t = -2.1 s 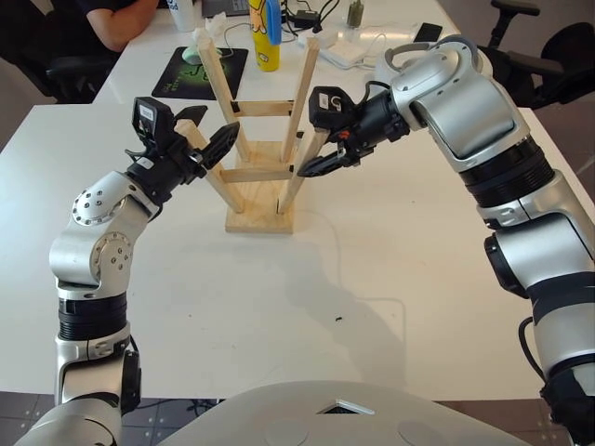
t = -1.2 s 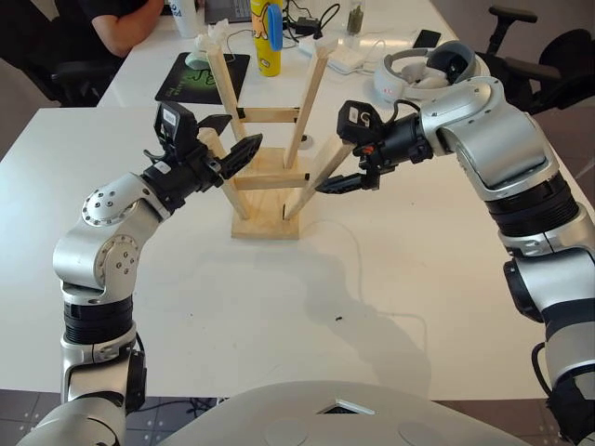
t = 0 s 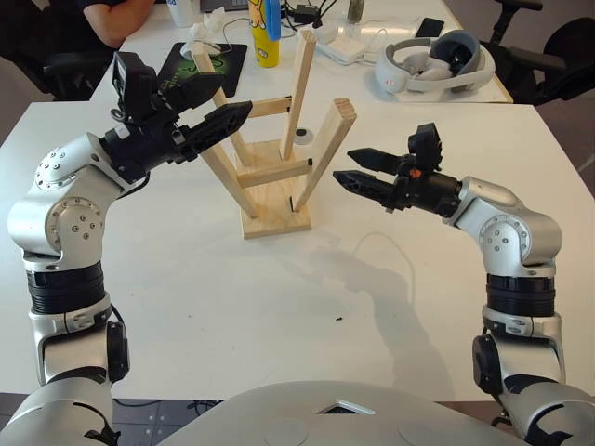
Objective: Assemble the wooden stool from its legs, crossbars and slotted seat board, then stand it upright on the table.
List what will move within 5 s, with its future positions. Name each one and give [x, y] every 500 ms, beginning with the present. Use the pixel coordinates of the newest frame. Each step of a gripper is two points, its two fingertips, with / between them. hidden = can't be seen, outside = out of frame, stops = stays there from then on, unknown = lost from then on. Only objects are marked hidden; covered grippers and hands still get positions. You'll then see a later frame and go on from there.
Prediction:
wooden stool: [270, 151] [270, 151] [271, 151] [275, 153] [281, 162] [294, 174] stops
left gripper: [225, 75]/[252, 103] [185, 76]/[215, 101] [191, 131]/[215, 144] [233, 211]/[243, 209] [237, 224]/[247, 222] [245, 233]/[256, 231] [237, 230]/[247, 231] [231, 240]/[238, 253] [293, 253]/[296, 256] [300, 238]/[303, 240] [298, 229]/[300, 231]
right gripper: [347, 152]/[333, 174] [333, 188]/[317, 209] [321, 204]/[311, 219] [316, 211]/[314, 216] [318, 220]/[317, 223] [328, 234]/[327, 237] [327, 232]/[326, 235] [344, 223]/[343, 226] [342, 219]/[340, 222] [337, 220]/[336, 223] [336, 217]/[334, 219]

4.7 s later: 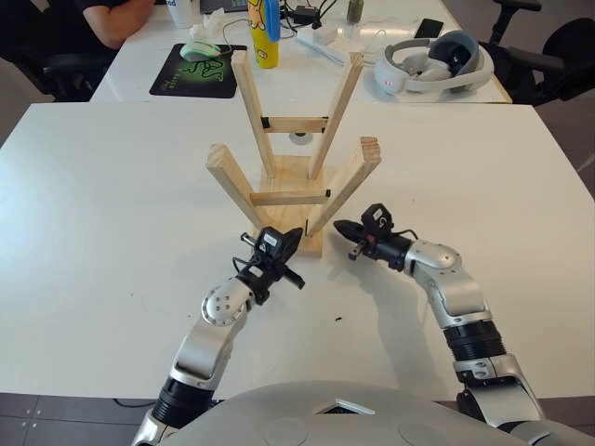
wooden stool: [292, 171] [292, 171] [292, 171] [292, 171] [294, 171] [302, 171] [306, 172] [305, 172] [306, 171] [313, 170] [313, 169]
left gripper: [300, 228]/[303, 230] [296, 230]/[298, 232] [293, 228]/[296, 230] [292, 225]/[295, 227] [292, 225]/[294, 226] [290, 223]/[293, 225] [288, 223]/[291, 224] [288, 222]/[291, 224] [287, 219]/[290, 221] [290, 222]/[293, 224] [295, 227]/[298, 229]
right gripper: [335, 221]/[334, 224] [337, 214]/[335, 216] [409, 58]/[405, 60] outside [341, 16]/[337, 19] outside [302, 94]/[297, 98] outside [322, 0]/[316, 4] [346, 44]/[341, 47] [383, 94]/[379, 96]

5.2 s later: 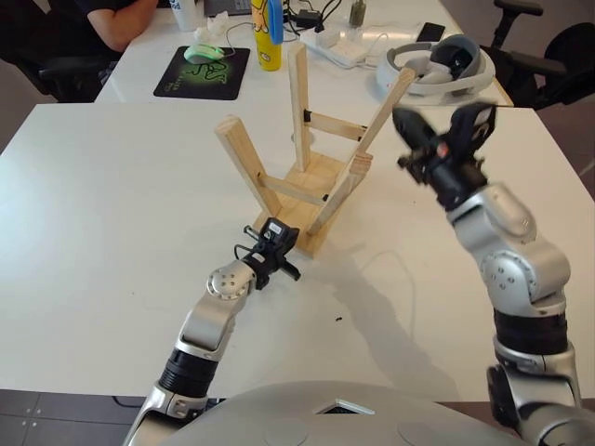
wooden stool: [310, 168] [310, 167] [311, 167] [316, 161] [322, 154] [327, 149] stops
left gripper: [297, 229]/[299, 230] [300, 236]/[302, 239] [248, 245]/[250, 247] [241, 226]/[244, 229] [249, 202]/[252, 204] [255, 187]/[258, 188] [257, 186]/[260, 188] [213, 145]/[218, 145] [237, 111]/[242, 112] [189, 109]/[194, 109] [221, 139]/[225, 140]
right gripper: [397, 108]/[393, 111] [349, 210]/[347, 213] [318, 253]/[317, 256] [314, 250]/[313, 253] [317, 239]/[315, 242] [317, 232]/[315, 235] [314, 232]/[312, 235] [446, 166]/[442, 166] [429, 136]/[425, 137] [444, 135]/[440, 136] [420, 154]/[416, 155]

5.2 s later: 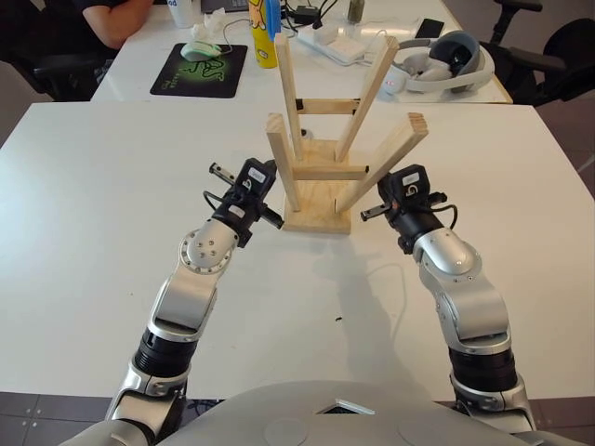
left gripper: [273, 159]/[277, 161] [277, 213]/[280, 216] [290, 236]/[292, 239] [316, 212]/[319, 214] [313, 204]/[316, 206] [311, 203]/[314, 204] [312, 204]/[315, 205] [314, 205]/[317, 207] [316, 206]/[319, 208] [305, 231]/[307, 233] [298, 248]/[299, 251]
right gripper: [384, 173]/[380, 175] [448, 114]/[444, 115] [476, 76]/[472, 77] [452, 70]/[447, 71] outside [369, 81]/[364, 84] outside outside outside outside [376, 171]/[374, 174]

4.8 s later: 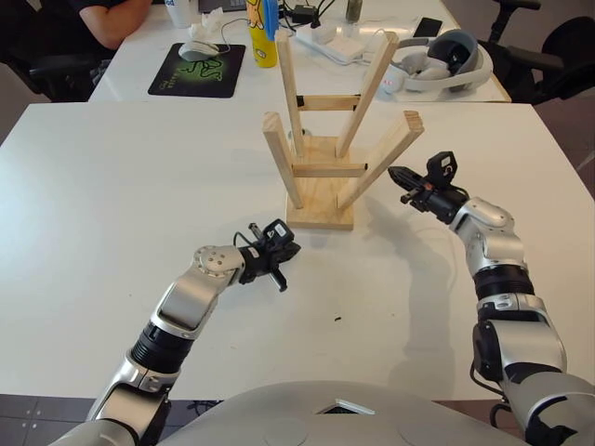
wooden stool: [329, 147] [317, 151] [301, 157] [285, 165] [285, 162] [299, 177] [303, 181] [303, 181] [304, 182] [302, 187] [303, 205]
left gripper: [298, 245]/[300, 248] [296, 252]/[298, 254] [270, 241]/[271, 244] [237, 227]/[239, 230] [236, 221]/[238, 224] [238, 214]/[240, 217] [235, 218]/[236, 221] [230, 225]/[232, 228] [229, 231]/[231, 234] [238, 236]/[239, 238] [232, 248]/[233, 251]
right gripper: [390, 167]/[388, 170] [355, 177]/[354, 180] [349, 192]/[347, 195] [349, 209]/[347, 211] [330, 168]/[328, 171] [267, 195]/[266, 198] [296, 205]/[294, 208] [347, 210]/[345, 213] [383, 217]/[381, 220] [365, 232]/[363, 234] [366, 256]/[365, 259]

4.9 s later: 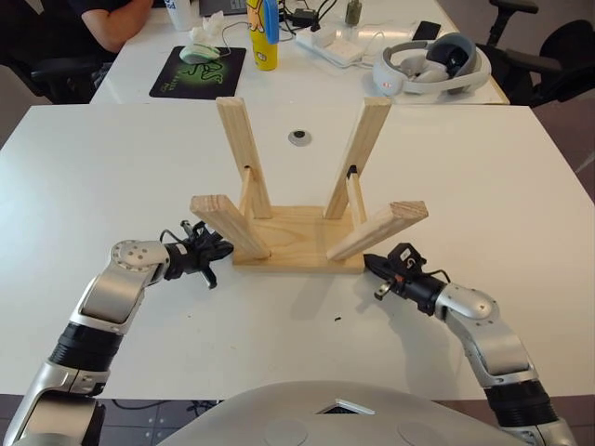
wooden stool: [302, 203] [305, 213] [305, 216] [302, 218] [301, 224] [298, 222] [296, 219] [296, 221] [297, 224] stops
left gripper: [232, 245]/[233, 248] [230, 257]/[231, 260] [218, 272]/[220, 275] [230, 276]/[232, 278] [227, 281]/[228, 283] [218, 276]/[218, 279] [208, 272]/[208, 275] [202, 270]/[202, 272] [197, 269]/[197, 271] [192, 268]/[192, 269] [214, 265]/[215, 268]
right gripper: [364, 255]/[363, 257] [372, 261]/[370, 264] [379, 272]/[377, 275] [365, 277]/[364, 279] [367, 283]/[366, 286] [373, 279]/[372, 282] [380, 276]/[379, 279] [388, 274]/[387, 277] [398, 274]/[397, 277] [408, 273]/[407, 276] [382, 264]/[381, 267]

